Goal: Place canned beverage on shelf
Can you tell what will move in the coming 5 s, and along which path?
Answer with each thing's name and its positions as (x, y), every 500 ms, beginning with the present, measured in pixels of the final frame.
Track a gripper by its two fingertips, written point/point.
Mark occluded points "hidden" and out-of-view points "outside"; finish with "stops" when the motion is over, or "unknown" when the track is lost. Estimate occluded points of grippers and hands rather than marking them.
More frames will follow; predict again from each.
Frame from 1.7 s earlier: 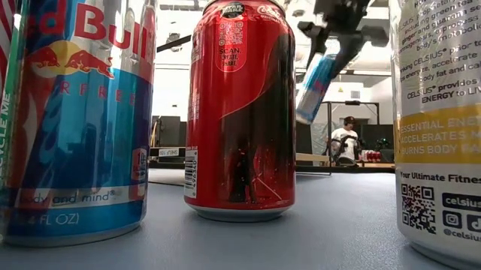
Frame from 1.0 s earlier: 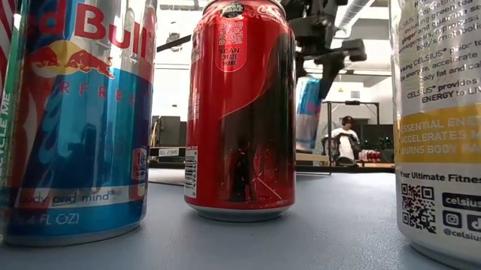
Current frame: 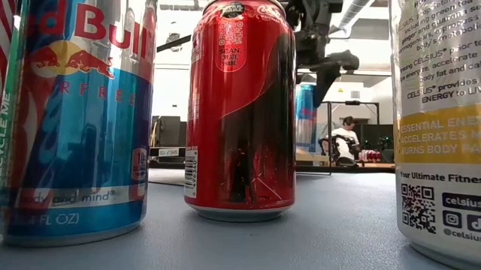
blue and silver Red Bull can: (304, 119) (299, 120) (293, 121) (293, 121) (293, 121) (292, 121) (290, 121) (288, 121) (288, 121) hidden hidden
robot's right gripper: (316, 106)/(292, 106) (306, 106)/(284, 104) (294, 92)/(276, 90) (282, 36)/(272, 46) (291, 55)/(291, 55) (296, 99)/(296, 99) (301, 117)/(301, 117) (301, 99)/(301, 99) (295, 106)/(295, 106) (296, 111)/(296, 111) (294, 102)/(294, 102)

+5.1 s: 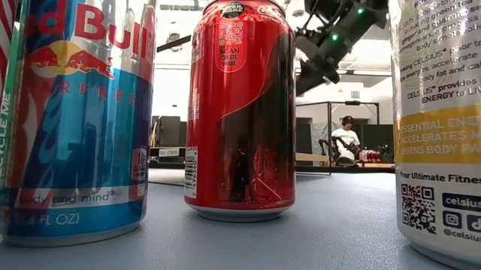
robot's right gripper: (290, 95)/(290, 95) (288, 105)/(288, 105) (292, 108)/(292, 108) (292, 107)/(292, 107) (295, 109)/(295, 109) (296, 109)/(296, 109) (292, 107)/(292, 107) (290, 105)/(290, 105) (287, 103)/(287, 103) (286, 102)/(286, 102) (312, 16)/(312, 16)

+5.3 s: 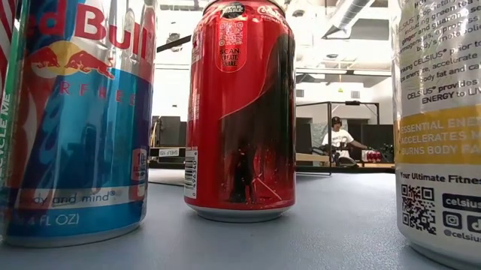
robot's left gripper: (105, 36)/(109, 16) (122, 39)/(127, 19) (134, 44)/(139, 25) (133, 32)/(138, 12) (130, 29)/(136, 9) (130, 31)/(135, 11) (130, 32)/(136, 12) stops
robot's right gripper: outside outside (338, 30)/(338, 30) (287, 84)/(287, 84) (294, 99)/(294, 99) (296, 97)/(296, 97) (281, 76)/(286, 82) (275, 97)/(282, 100) (275, 107)/(282, 109) (282, 110)/(286, 111) (282, 107)/(289, 109)

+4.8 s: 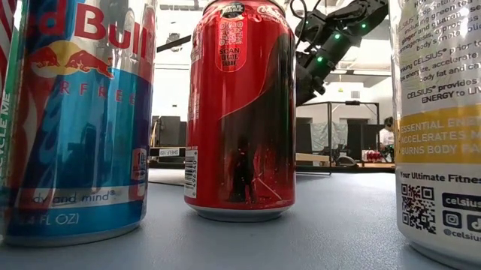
robot's right gripper: (282, 107)/(288, 109) (282, 106)/(291, 107) (281, 104)/(292, 105) (280, 99)/(291, 99) (282, 99)/(295, 99) (281, 100)/(293, 100) (276, 106)/(289, 106) (275, 108)/(288, 108) (273, 110)/(288, 109) stops

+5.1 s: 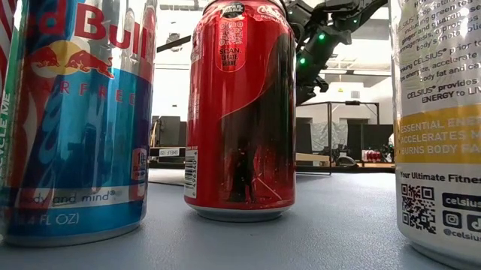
robot's left gripper: (130, 36)/(136, 16) (130, 36)/(136, 16) (130, 36)/(136, 16) (130, 36)/(136, 16) (131, 35)/(137, 15) (131, 35)/(137, 15) (135, 35)/(140, 14) (138, 25)/(141, 0) (137, 30)/(141, 6) (137, 32)/(140, 8) (136, 34)/(140, 11)
robot's right gripper: (274, 114)/(288, 113) (277, 119)/(290, 119) (279, 118)/(291, 119) (283, 120)/(300, 121) (319, 67)/(328, 76) outside/(418, 24) outside outside outside outside outside

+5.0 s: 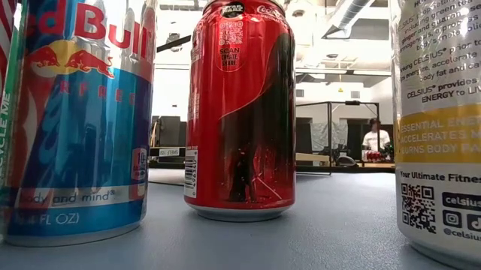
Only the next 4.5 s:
blue and silver Red Bull can: (81, 109) (81, 109) (85, 109) (88, 110) hidden hidden hidden (298, 54) (311, 87) (306, 104)
robot's left gripper: (136, 34)/(140, 11) (135, 36)/(140, 12) (135, 37)/(139, 14) (135, 38)/(139, 15) (135, 38)/(139, 15) (134, 41)/(139, 18) (134, 42)/(139, 20) (132, 46)/(138, 26) (126, 48)/(135, 31) (124, 49)/(133, 33)
robot's right gripper: outside outside outside outside/(92, 12) outside outside outside (297, 33)/(286, 38) (311, 71)/(299, 72) (306, 86)/(295, 88)

